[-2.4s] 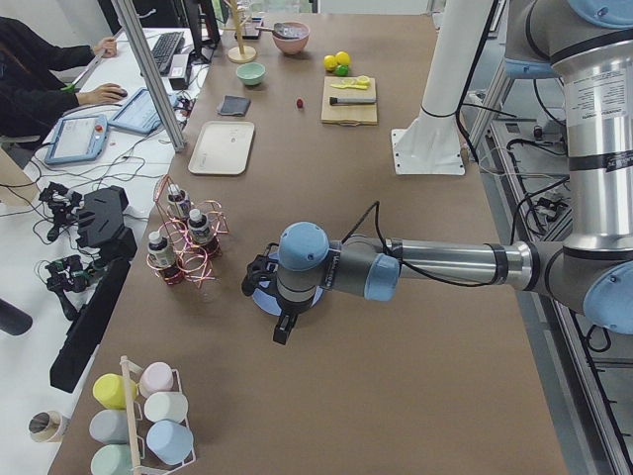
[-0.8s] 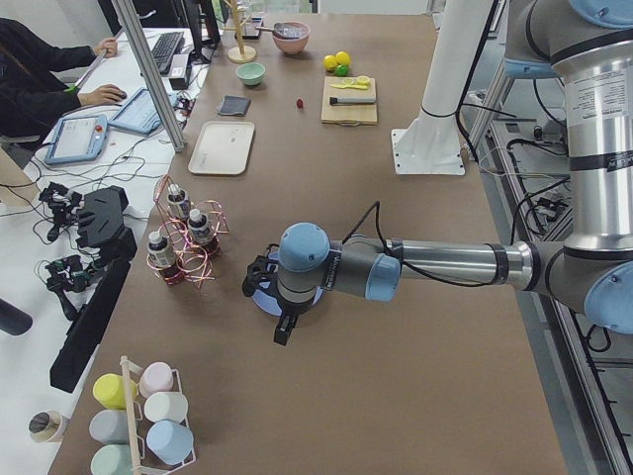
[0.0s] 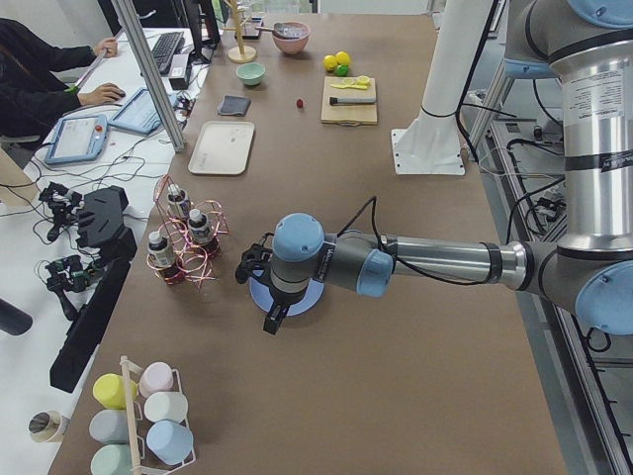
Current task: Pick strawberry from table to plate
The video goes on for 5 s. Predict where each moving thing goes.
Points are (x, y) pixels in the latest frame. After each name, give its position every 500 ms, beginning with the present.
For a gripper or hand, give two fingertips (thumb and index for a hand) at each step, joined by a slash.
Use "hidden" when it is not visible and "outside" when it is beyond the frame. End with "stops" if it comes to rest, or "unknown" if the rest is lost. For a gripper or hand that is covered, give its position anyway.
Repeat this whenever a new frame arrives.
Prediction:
blue plate: (287, 283) (287, 283) (287, 283) (287, 283) (287, 283) (287, 283) (287, 283) (287, 283) (287, 283) (287, 283) (284, 256)
hand on the left: (114, 90)/(126, 93) (109, 76)/(122, 76) (133, 53)/(148, 53) (140, 40)/(153, 41) (118, 59)/(129, 60) (114, 90)/(126, 93) (114, 90)/(126, 93) (114, 90)/(126, 93) (114, 90)/(126, 93) (114, 90)/(126, 93) (116, 76)/(128, 78)
robot's left gripper: (274, 327)/(290, 296) (273, 328)/(289, 296) (272, 327)/(289, 296) (271, 312)/(285, 280) (269, 307)/(278, 277) (265, 315)/(274, 287) (265, 322)/(274, 295) (268, 325)/(277, 297) (272, 327)/(281, 299) (278, 323)/(285, 303) (290, 308)/(291, 305)
robot's right gripper: (312, 5)/outside (312, 5)/outside (310, 4)/outside (307, 7)/(307, 0) (299, 19)/(300, 12) (296, 29)/(298, 22) stops

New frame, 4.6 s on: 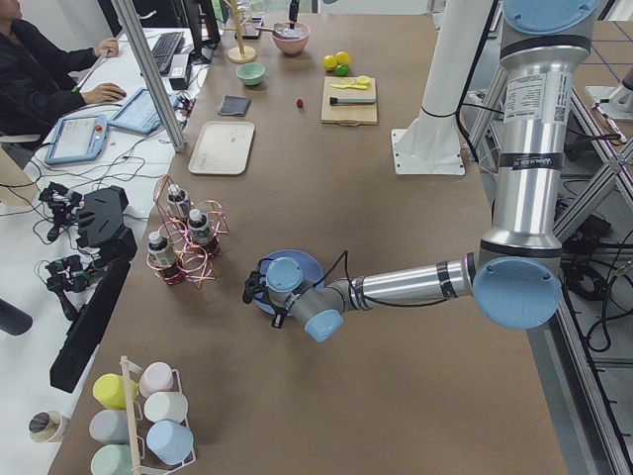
blue plate: (287, 283) (283, 249) (279, 215) (280, 179) (299, 138) (308, 136) (314, 142) stops
hand on the left: (114, 90)/(126, 93) (117, 73)/(128, 75) (120, 56)/(131, 56) (121, 50)/(131, 49) (113, 85)/(124, 86) (113, 91)/(124, 93) stops
robot's left gripper: (280, 320)/(285, 306) (292, 305)/(293, 301) (277, 261)/(277, 260) (273, 208)/(273, 207) (299, 161)/(298, 160) (315, 153)/(315, 151) (317, 163)/(317, 162) (319, 164)/(318, 159) (317, 169)/(314, 148) stops
robot's right gripper: (292, 31)/(295, 25) (292, 31)/(294, 24) (289, 32)/(291, 26) (287, 50)/(289, 42) (288, 71)/(291, 62) (292, 88)/(295, 79) (298, 97)/(300, 88) (297, 105)/(299, 95) (294, 108)/(297, 100) (296, 109)/(297, 106) (288, 102)/(289, 100)

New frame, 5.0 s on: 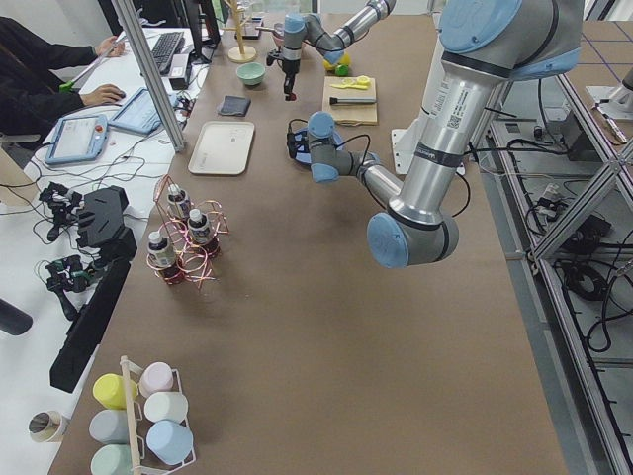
red strawberry: (293, 97) (296, 104) (300, 111) (314, 129) (320, 138) (319, 142) stops
hand on the left: (114, 91)/(126, 94) (90, 87)/(101, 91) (67, 82)/(77, 88) (63, 90)/(72, 95) (62, 93)/(72, 97) (61, 91)/(71, 97) (60, 90)/(70, 96) (61, 93)/(71, 98) (63, 96)/(72, 99) stops
robot's left gripper: (315, 168)/(312, 146) (297, 178)/(297, 155) (261, 199)/(272, 177) (242, 218)/(257, 197) (236, 226)/(250, 204) (235, 231)/(249, 209) (231, 231)/(244, 209) (219, 242)/(235, 217) (212, 284)/(233, 258) (221, 312)/(241, 282) (234, 326)/(252, 295)
robot's right gripper: (287, 102)/(289, 99) (284, 101)/(285, 99) (292, 114)/(293, 111) (309, 136)/(310, 133) (314, 148)/(315, 144) (312, 149)/(314, 145) (301, 137)/(307, 127) (290, 89)/(295, 79) (292, 46)/(293, 35) (305, 20)/(303, 10) (310, 10)/(309, 1)

